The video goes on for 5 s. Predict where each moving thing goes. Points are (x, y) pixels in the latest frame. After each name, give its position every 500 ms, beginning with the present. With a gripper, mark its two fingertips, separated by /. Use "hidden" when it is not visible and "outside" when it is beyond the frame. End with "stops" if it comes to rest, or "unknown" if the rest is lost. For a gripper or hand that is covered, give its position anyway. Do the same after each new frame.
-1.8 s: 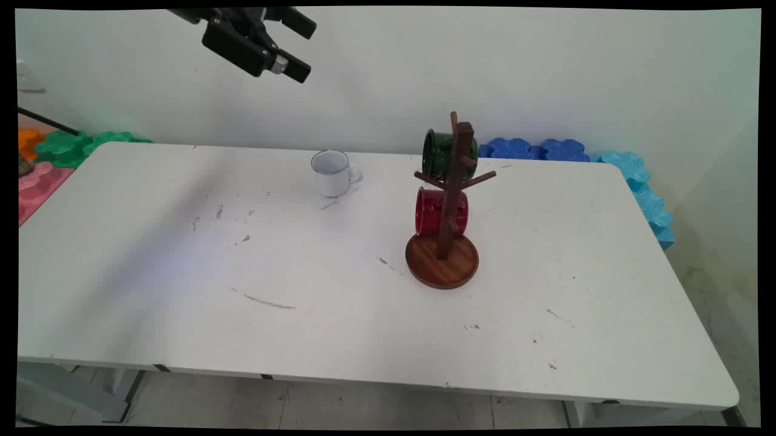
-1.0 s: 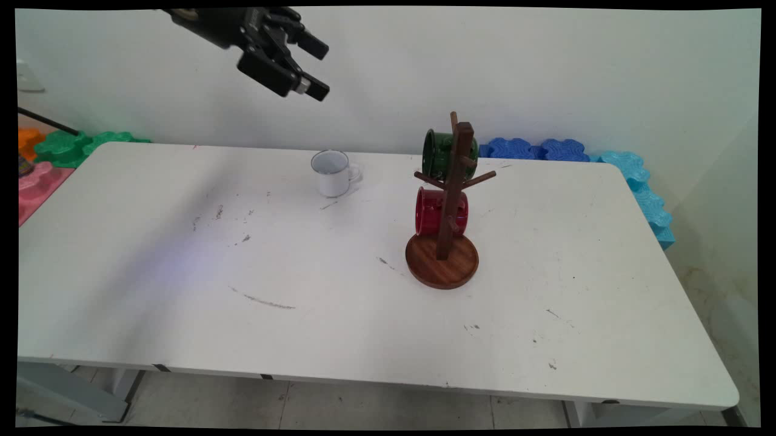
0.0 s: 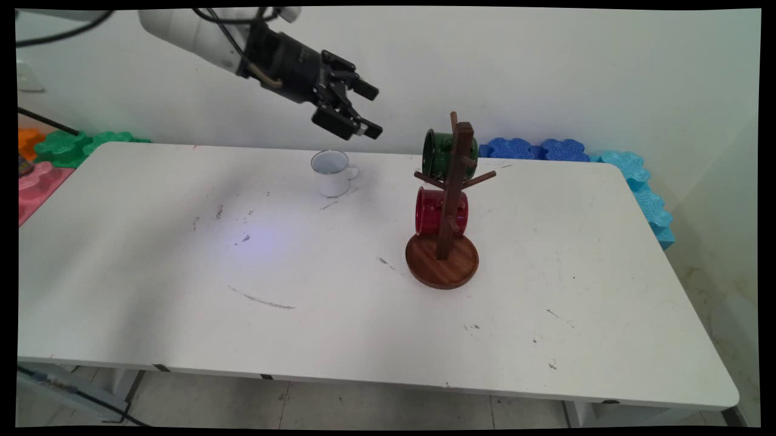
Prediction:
black robot gripper: (376, 94)/(378, 133) (395, 110)/(396, 148) (406, 119)/(406, 158) (413, 117)/(413, 157) (423, 113)/(422, 154) (434, 109)/(432, 151) (444, 107)/(441, 149) (452, 107)/(448, 150) (454, 118)/(449, 142) (455, 128)/(451, 135) (455, 126)/(451, 133)

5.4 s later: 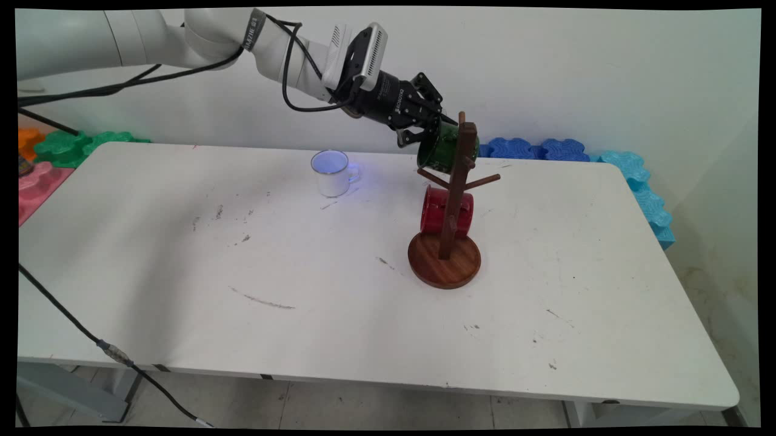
green mug: (447, 147) (448, 135) (449, 124) (437, 113) (423, 103) (397, 106) (369, 120) (352, 145) (337, 171) (322, 197) (323, 214)
black robot gripper: (456, 124)/(451, 131) (456, 111)/(451, 119) (456, 99)/(450, 107) (443, 89)/(438, 98) (429, 80)/(424, 88) (403, 84)/(398, 91) (374, 100)/(369, 107) (357, 126)/(352, 133) (343, 155)/(337, 161) (328, 183)/(322, 190) (327, 201)/(321, 206)

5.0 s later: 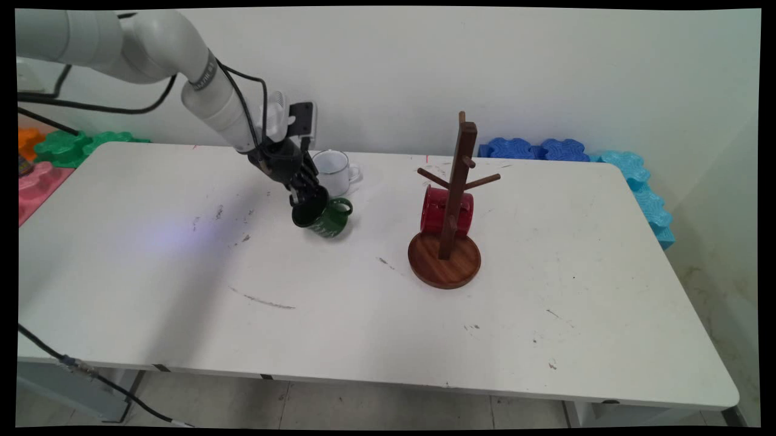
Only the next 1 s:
black robot gripper: (327, 201)/(321, 206) (331, 210)/(324, 215) (331, 218)/(324, 222)

